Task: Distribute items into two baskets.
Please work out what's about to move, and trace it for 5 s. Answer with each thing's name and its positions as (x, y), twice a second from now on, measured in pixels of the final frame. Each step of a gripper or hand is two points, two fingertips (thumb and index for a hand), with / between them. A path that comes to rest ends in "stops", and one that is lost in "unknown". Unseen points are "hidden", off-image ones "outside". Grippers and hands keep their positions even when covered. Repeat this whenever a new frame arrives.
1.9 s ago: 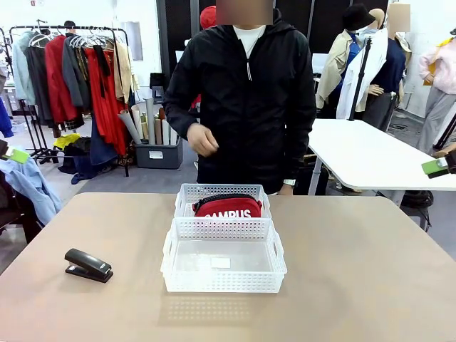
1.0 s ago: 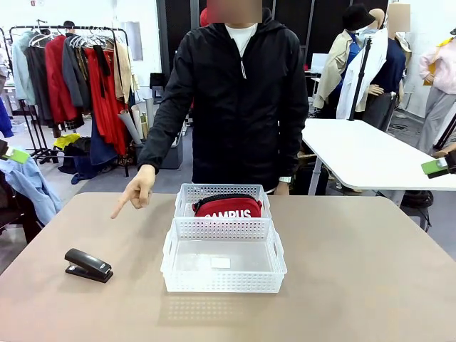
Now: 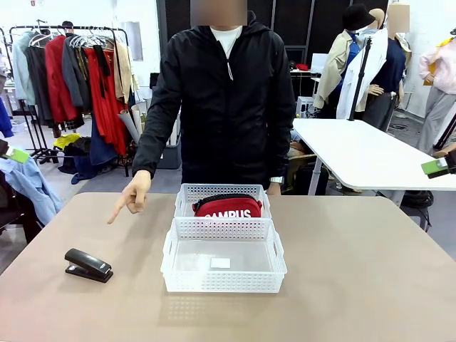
hand on the left: (138, 209)/(108, 223) (141, 207)/(112, 221) (145, 205)/(115, 219) (147, 206)/(117, 220) (149, 208)/(119, 221) (149, 209)/(120, 222) (150, 209)/(120, 223) stops
hand on the right: (266, 199)/(271, 209) (269, 199)/(274, 209) (273, 200)/(277, 209) (275, 201)/(279, 211) stops
robot's left gripper: (25, 159)/(10, 155) (23, 159)/(17, 149) (24, 165)/(32, 151) (35, 176)/(53, 159) (42, 195)/(65, 179) (50, 207)/(72, 188) (60, 226)/(81, 205) (67, 239)/(86, 217) (74, 251)/(93, 230) (76, 264)/(95, 242) (73, 275)/(92, 253)

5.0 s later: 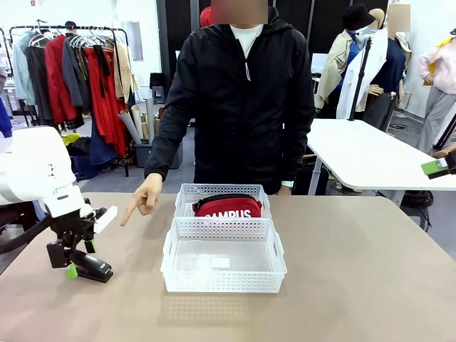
black stapler: (88, 266) (88, 266) (88, 266) (88, 267) (87, 268) (89, 247) (80, 207) (67, 184) (60, 180) stops
hand on the left: (150, 211)/(122, 225) (153, 201)/(130, 213) (157, 191)/(138, 202) (183, 183)/(174, 189) outside outside outside outside outside outside (236, 144)/(236, 152)
robot's left gripper: (73, 275)/(92, 253) (75, 277)/(95, 256) (83, 281)/(96, 266) (86, 278)/(94, 269) (86, 279)/(93, 270) (87, 273)/(94, 265) (86, 207)/(85, 201) (69, 183)/(62, 180) stops

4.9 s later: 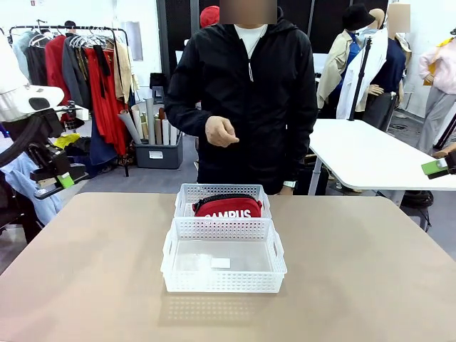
black stapler: (60, 180) (60, 180) (60, 180) (71, 184) (88, 192) (106, 199) (129, 204) (152, 209) (178, 217) (200, 226) (204, 239)
hand on the left: (234, 135)/(238, 140) (240, 179)/(230, 199) (241, 187)/(228, 210) stops
robot's left gripper: (68, 186)/(61, 183) (68, 186)/(61, 183) (68, 186)/(61, 183) (68, 186)/(61, 183) (84, 188)/(77, 185) (114, 207)/(108, 202) (133, 218)/(130, 211) (156, 219)/(156, 211) (182, 227)/(182, 219) (204, 237)/(203, 228) (209, 248)/(209, 239)

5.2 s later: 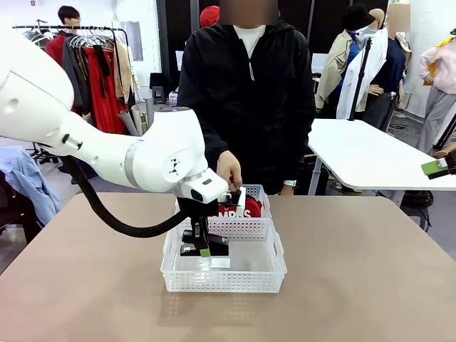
black stapler: (204, 244) (211, 255) (211, 260) (212, 263) stops
hand on the left: (238, 187)/(227, 209) (229, 170)/(228, 182) outside outside outside outside outside outside outside outside outside
robot's left gripper: (207, 254)/(208, 245) (213, 265)/(214, 256) (213, 272)/(215, 263) (214, 275)/(216, 266) (212, 272)/(216, 255) (210, 263)/(213, 241) (211, 264)/(213, 242) (211, 263)/(214, 241) (211, 262)/(213, 240) (173, 215)/(166, 193) (80, 181)/(65, 162)

